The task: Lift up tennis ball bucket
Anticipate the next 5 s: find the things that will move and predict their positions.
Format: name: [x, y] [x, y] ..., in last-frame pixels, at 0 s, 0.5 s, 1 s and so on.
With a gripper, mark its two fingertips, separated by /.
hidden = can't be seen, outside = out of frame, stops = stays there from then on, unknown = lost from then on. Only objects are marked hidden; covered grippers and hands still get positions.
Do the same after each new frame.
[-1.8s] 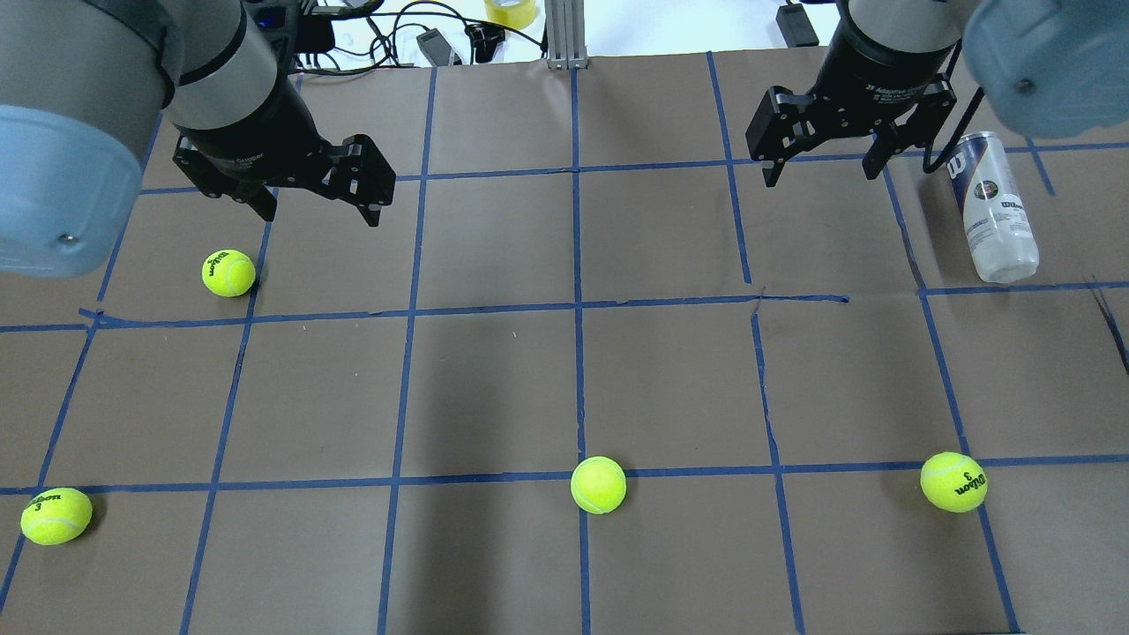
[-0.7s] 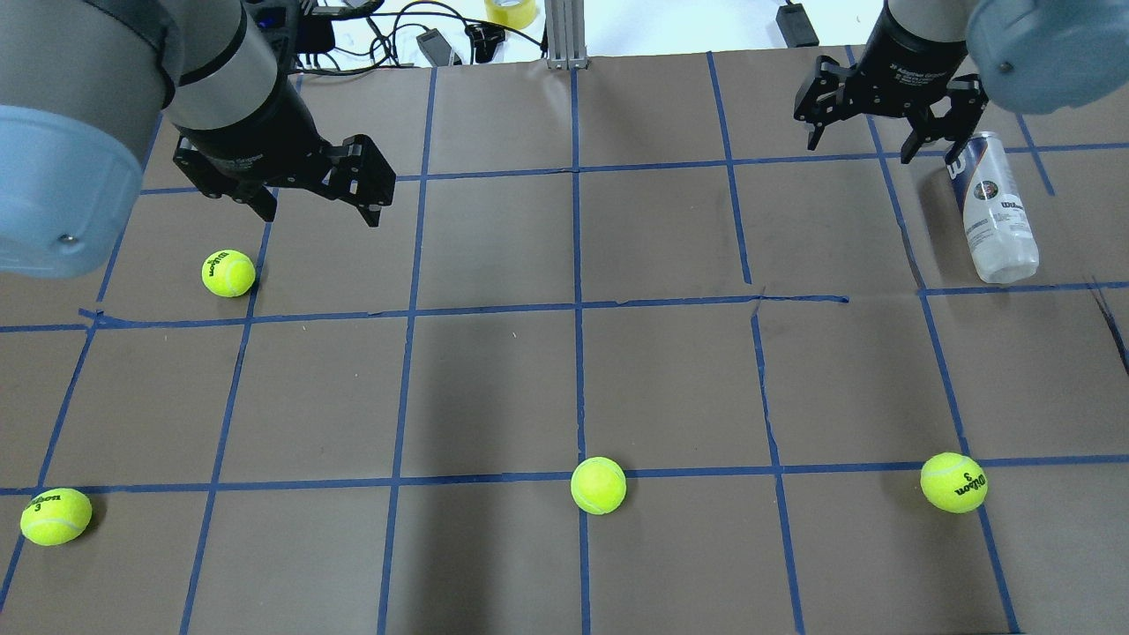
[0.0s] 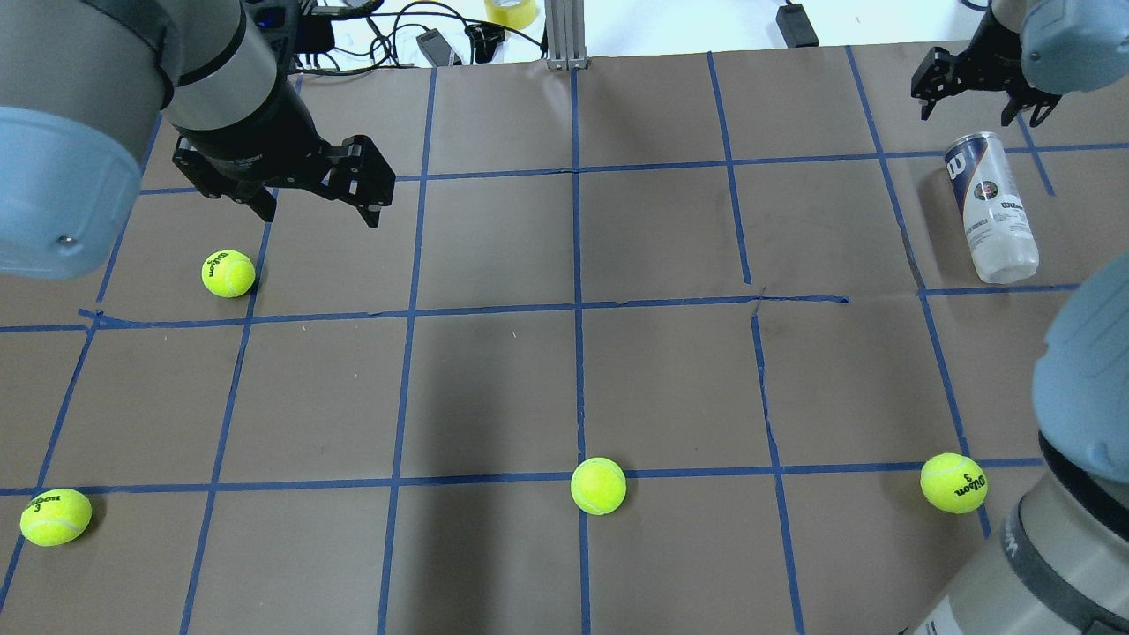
white and blue tennis ball can: [993, 208] [993, 208] [993, 208] [993, 208] [994, 208] [998, 208] [969, 179] [928, 139] [814, 124] [716, 150] [612, 211]
robot's right gripper: [927, 112]/[1001, 118] [963, 128]/[1032, 125] [945, 142]/[1007, 141] [943, 152]/[1002, 147] [940, 164]/[995, 160] [943, 168]/[988, 164] [939, 137]/[985, 130] [857, 95]/[898, 74] [709, 106]/[737, 65] [627, 171]/[632, 124] [551, 254]/[538, 204]

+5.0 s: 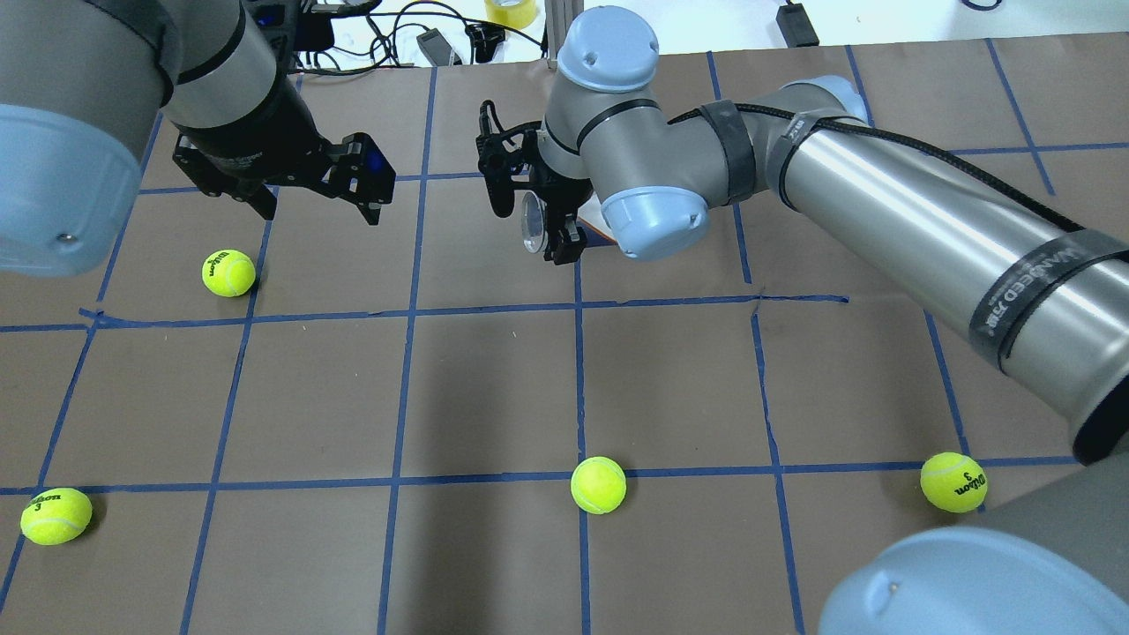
white and blue tennis ball can: [609, 213] [586, 234] [567, 256] [563, 261] [563, 261] [563, 261] [563, 261] [563, 261] [567, 247] [573, 228] [567, 210]
robot's left gripper: [277, 212]/[372, 216] [277, 212]/[372, 216] [277, 212]/[372, 216] [277, 212]/[372, 216] [314, 215]/[401, 214] [396, 261]/[458, 239] [449, 268]/[494, 238] [483, 274]/[517, 235] [506, 270]/[521, 252] [521, 242]/[526, 236] [545, 178]/[548, 174]
robot's right gripper: [550, 255]/[537, 205] [532, 273]/[523, 223] [517, 283]/[508, 226] [531, 264]/[534, 208] [607, 210]/[623, 157] [661, 200]/[687, 150] [683, 186]/[736, 148] [731, 179]/[806, 149] [764, 196]/[848, 168] stops

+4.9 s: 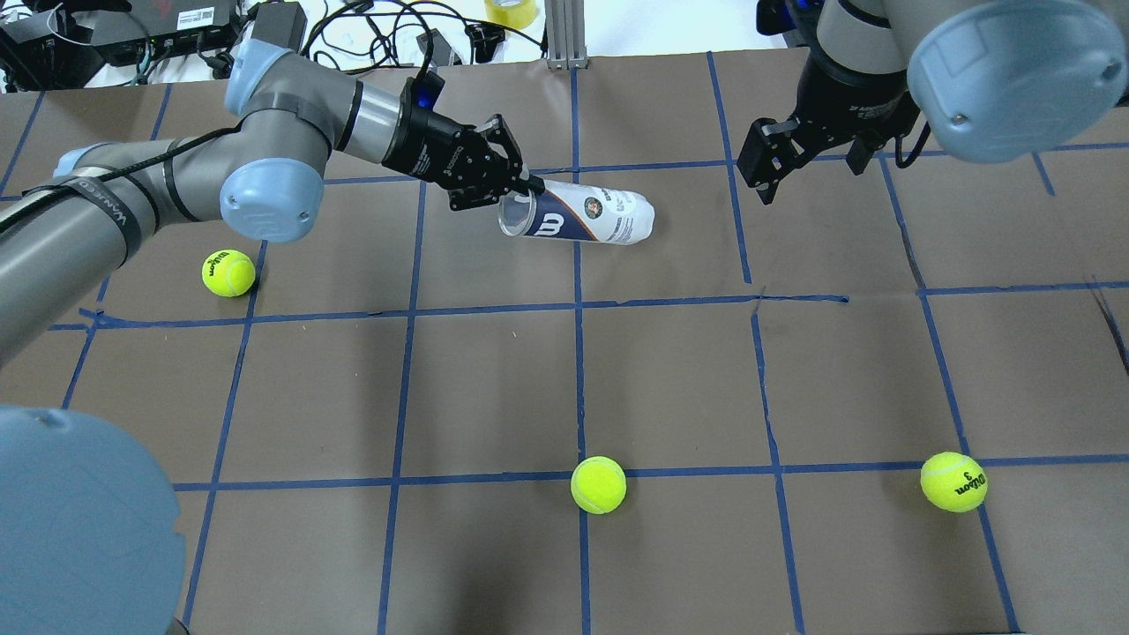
white and blue tennis ball can: [577, 213] [537, 199] [498, 185] [470, 182] [469, 188] [492, 190] [507, 189] [518, 186] stops
robot's left gripper: [538, 194]/[540, 190] [535, 142]/[538, 140] [500, 133]/[504, 132] [463, 158]/[467, 158] [476, 161]/[480, 161] [500, 166]/[504, 166] [521, 171]/[525, 171] [514, 168]/[545, 170] [498, 100]/[571, 106] [461, 103]/[546, 110] [360, 200]/[449, 207]

